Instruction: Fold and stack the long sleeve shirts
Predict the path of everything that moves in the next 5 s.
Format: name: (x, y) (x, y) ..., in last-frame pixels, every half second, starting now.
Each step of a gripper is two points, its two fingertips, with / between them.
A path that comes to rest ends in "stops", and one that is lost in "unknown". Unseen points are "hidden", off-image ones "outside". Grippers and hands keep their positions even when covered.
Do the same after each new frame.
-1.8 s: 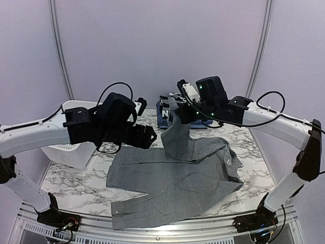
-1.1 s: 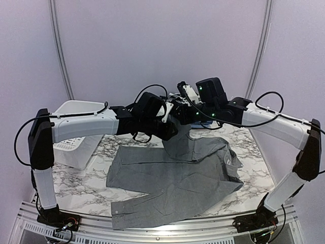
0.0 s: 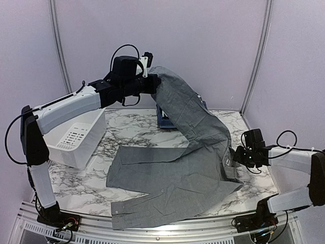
grey long sleeve shirt: (181, 164) (182, 164) (183, 165) (181, 173) (181, 173) (181, 173) (182, 173) (183, 172) (183, 172) (183, 172) (182, 170)
robot's left gripper: (160, 81)/(160, 81) (162, 79)/(162, 79) (180, 83)/(180, 83) (197, 100)/(197, 100) (199, 100)/(199, 100) (200, 103)/(200, 102) (170, 116)/(178, 115) (128, 152)/(136, 153) (131, 157)/(141, 161) (131, 156)/(138, 158) (136, 136)/(136, 136)
robot's right gripper: (235, 155)/(242, 159) (231, 152)/(233, 153) (237, 152)/(241, 153) (212, 120)/(224, 121) (198, 111)/(211, 111) (201, 112)/(204, 113) (211, 97)/(211, 97) (217, 96)/(217, 96) (217, 96)/(217, 96) (217, 93)/(217, 93) (221, 97)/(221, 97)

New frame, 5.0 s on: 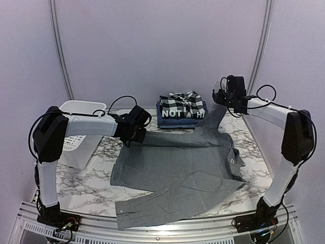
robot's left gripper: (136, 134)/(136, 134) (135, 126)/(142, 127) (127, 133)/(139, 134) (131, 170)/(142, 173) (134, 177)/(145, 178) (133, 173)/(145, 174) (139, 158)/(151, 157) (126, 163)/(138, 162) (119, 159)/(131, 158) (123, 161)/(127, 161) (119, 161)/(119, 161)
robot's right gripper: (222, 97)/(222, 97) (223, 102)/(227, 102) (210, 117)/(223, 119) (201, 162)/(214, 161) (193, 174)/(206, 171) (197, 172)/(197, 172) (196, 205)/(196, 205) (200, 208)/(200, 208) stops

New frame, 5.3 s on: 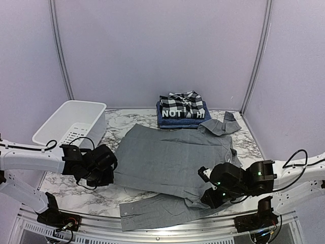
grey long sleeve shirt: (177, 171) (177, 172) (177, 172) (177, 172) (177, 172) (181, 172) (182, 171) (184, 170) (185, 167) (184, 165) (184, 165)
robot's left gripper: (109, 180)/(109, 180) (102, 192)/(106, 191) (103, 186)/(111, 184) (107, 187)/(117, 187) (111, 210)/(124, 212) (121, 221)/(135, 226) (139, 231)/(142, 232) (162, 235)/(162, 235) (168, 209)/(168, 209) (158, 162)/(158, 162) (164, 166)/(164, 166)
robot's right gripper: (201, 201)/(203, 200) (203, 175)/(213, 174) (226, 166)/(239, 170) (221, 156)/(233, 160) (225, 163)/(237, 168) (231, 156)/(242, 161) (233, 143)/(244, 149) (230, 134)/(241, 139) (226, 131)/(237, 135) (208, 132)/(218, 130) (178, 165)/(185, 154)

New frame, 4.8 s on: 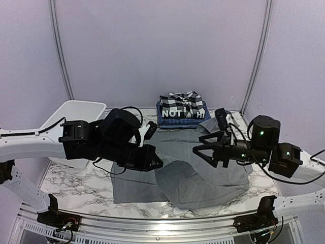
grey long sleeve shirt: (184, 165) (184, 165) (184, 165) (184, 165) (184, 165) (184, 165) (184, 164) (185, 162) (186, 158) (187, 155) (187, 155)
robot's left gripper: (162, 164)/(162, 164) (165, 167)/(165, 167) (165, 167)/(165, 167) (133, 169)/(144, 171) (110, 197)/(117, 198) (111, 203)/(116, 203) (115, 203)/(118, 203) (118, 199)/(118, 199) (120, 173)/(120, 173) (118, 165)/(118, 165) (119, 162)/(120, 162)
robot's right gripper: (193, 150)/(199, 141) (174, 168)/(180, 157) (171, 168)/(172, 166) (178, 155)/(178, 155) (180, 153)/(180, 153) (181, 151)/(181, 151) (182, 150)/(182, 150) (184, 135)/(184, 135) (196, 108)/(196, 108) (202, 96)/(202, 96) (204, 96)/(204, 96)

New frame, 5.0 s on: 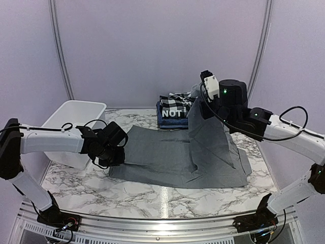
robot's left gripper: (119, 162)/(120, 162) (115, 161)/(119, 160) (121, 163)/(124, 163) (119, 159)/(126, 158) (122, 161)/(129, 161) (126, 161)/(126, 161) (124, 160)/(126, 160) (121, 158)/(129, 160) (123, 161)/(129, 162) (124, 159)/(127, 160) (124, 160)/(126, 160)
robot's right gripper: (204, 96)/(204, 96) (209, 95)/(209, 95) (218, 98)/(218, 98) stops

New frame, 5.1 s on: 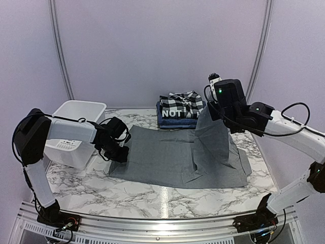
robot's left gripper: (125, 160)/(126, 160) (125, 161)/(125, 161) (123, 158)/(123, 158) (123, 157)/(123, 157) (122, 157)/(122, 157) (120, 156)/(123, 156) (118, 150)/(126, 149) (123, 161)/(133, 156) (136, 173)/(147, 170) (143, 178)/(146, 177) (144, 169)/(144, 169)
robot's right gripper: (219, 100)/(219, 100) (219, 100)/(219, 100) (226, 97)/(226, 97) (235, 94)/(235, 94) (238, 91)/(238, 91) (220, 100)/(220, 100) (168, 143)/(168, 143) (148, 157)/(159, 153) (176, 159)/(186, 156) (180, 155)/(190, 153) (185, 153)/(196, 151)

